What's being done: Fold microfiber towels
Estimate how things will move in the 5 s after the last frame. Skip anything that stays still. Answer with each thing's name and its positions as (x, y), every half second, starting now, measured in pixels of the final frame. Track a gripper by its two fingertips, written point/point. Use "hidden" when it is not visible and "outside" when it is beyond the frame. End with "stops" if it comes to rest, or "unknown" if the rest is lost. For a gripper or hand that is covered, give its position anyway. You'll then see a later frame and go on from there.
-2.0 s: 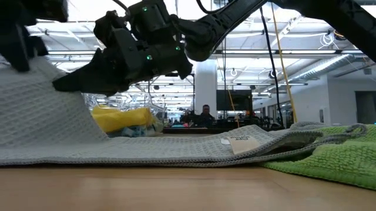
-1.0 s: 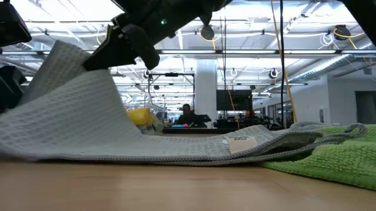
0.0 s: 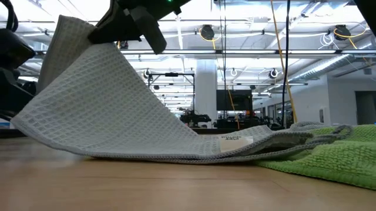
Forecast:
gray waffle-weave towel: (132, 116) (140, 123) (148, 131) (156, 138) (156, 139) (155, 139) (154, 138) (154, 138) (153, 137) (151, 129) (140, 81)
robot's left gripper: (62, 113)/(48, 110) (61, 105)/(61, 105) (60, 122)/(60, 122) (53, 132)/(53, 132) (49, 137)/(49, 137) (48, 138)/(48, 138) (47, 140)/(46, 140) (45, 141)/(45, 142) (45, 142)/(45, 142) (40, 129)/(40, 129) outside
robot's right gripper: (92, 44)/(92, 44) (93, 44)/(93, 43) (101, 69)/(105, 68) (106, 85)/(112, 84) (103, 102)/(108, 97) (100, 102)/(102, 100) (105, 96)/(106, 96) (100, 101)/(110, 99) (93, 109)/(100, 107) (99, 77)/(99, 77) outside

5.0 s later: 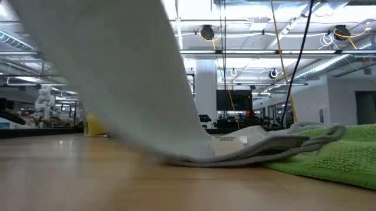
gray waffle-weave towel: (144, 82) (89, 60) (200, 75) (217, 85) (214, 87) (213, 87) (211, 85) (192, 78) (100, 71) (178, 95) (168, 102)
robot's left gripper: outside outside outside outside (152, 19)/(162, 21) (156, 31)/(172, 32) (144, 21)/(151, 20) outside outside outside (141, 45)/(141, 45)
robot's right gripper: outside outside outside outside outside outside outside outside outside outside (202, 42)/(202, 43)

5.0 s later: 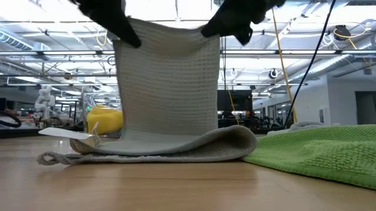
gray waffle-weave towel: (167, 103) (165, 107) (160, 116) (161, 129) (161, 141) (159, 144) (156, 145) (156, 146) (155, 147) (158, 139) (158, 126)
robot's left gripper: (140, 46)/(140, 46) (129, 59)/(129, 59) (114, 77)/(114, 77) (118, 100)/(118, 99) (105, 108)/(95, 98) (149, 74)/(144, 55) (152, 115)/(156, 114) (142, 131)/(143, 130) (129, 140)/(128, 138) (124, 136)/(124, 136) (129, 93)/(129, 93)
robot's right gripper: (202, 42)/(202, 42) (209, 69)/(209, 69) (208, 95)/(208, 96) (218, 105)/(218, 105) (233, 109)/(229, 121) (212, 80)/(212, 95) (207, 122)/(215, 131) (206, 137)/(212, 146) (208, 146)/(208, 147) (200, 133)/(200, 133) (198, 99)/(198, 99)

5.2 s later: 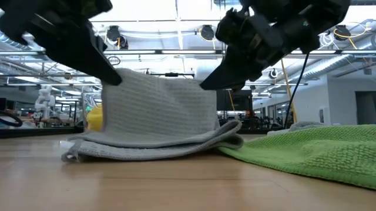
gray waffle-weave towel: (157, 121) (156, 120) (156, 130) (156, 140) (156, 143) (156, 143) (148, 122) (141, 94) (144, 68) (131, 84) (129, 104)
robot's left gripper: (121, 82)/(121, 82) (110, 91)/(108, 91) (96, 112)/(90, 109) (134, 56)/(123, 33) (137, 128)/(138, 122) (122, 158)/(120, 150) (116, 144)/(116, 143) (131, 71)/(130, 71) (138, 48)/(138, 47) (128, 73)/(128, 73) (129, 98)/(129, 98)
robot's right gripper: (200, 94)/(200, 94) (209, 86)/(208, 86) (223, 100)/(219, 107) (217, 46)/(205, 68) (213, 155)/(208, 157) (210, 155)/(206, 156) (213, 104)/(208, 106) (230, 72)/(227, 72) (234, 78)/(231, 77) (233, 79)/(230, 78) (231, 84)/(228, 81)

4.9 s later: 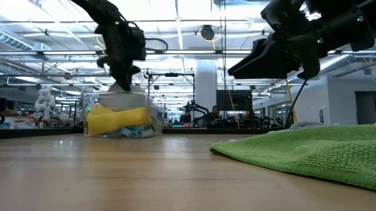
gray waffle-weave towel: (128, 103) (133, 108) (133, 110) (134, 112) (134, 115) (133, 118) (133, 117) (133, 117) (133, 119) stops
robot's left gripper: (130, 93)/(129, 93) (139, 95)/(138, 95) (135, 110)/(134, 110) (134, 93)/(132, 96) (131, 108)/(131, 109) (129, 120)/(129, 121) (143, 93)/(143, 93) (146, 107)/(147, 107) (145, 120)/(146, 120) (145, 90)/(146, 90) (141, 129)/(143, 129)
robot's right gripper: (231, 82)/(229, 80) (228, 86)/(227, 83) (224, 87)/(223, 84) (225, 88)/(223, 85) (223, 89)/(221, 86) (222, 90)/(221, 88) stops

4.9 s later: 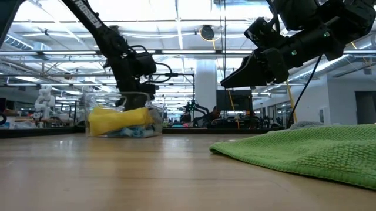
gray terry towel: (303, 130) (303, 130) (303, 130) (303, 130) (303, 130) (301, 132) (289, 126) (256, 96) (241, 77) (245, 68) (232, 78)
robot's left gripper: (141, 128)/(142, 128) (149, 98)/(150, 98) (152, 122)/(154, 122) (154, 96)/(155, 96) (159, 76)/(160, 75) (170, 65)/(170, 64) (166, 53)/(165, 51) (177, 52)/(177, 51) (193, 52)/(198, 47) (186, 68)/(191, 72) (179, 49)/(179, 49)
robot's right gripper: (222, 91)/(221, 90) (222, 91)/(222, 90) (222, 90)/(222, 90) (226, 90)/(225, 90) (285, 112)/(283, 114) (285, 118)/(277, 121) (279, 146)/(278, 146) (232, 26)/(232, 27) outside outside outside/(229, 2)

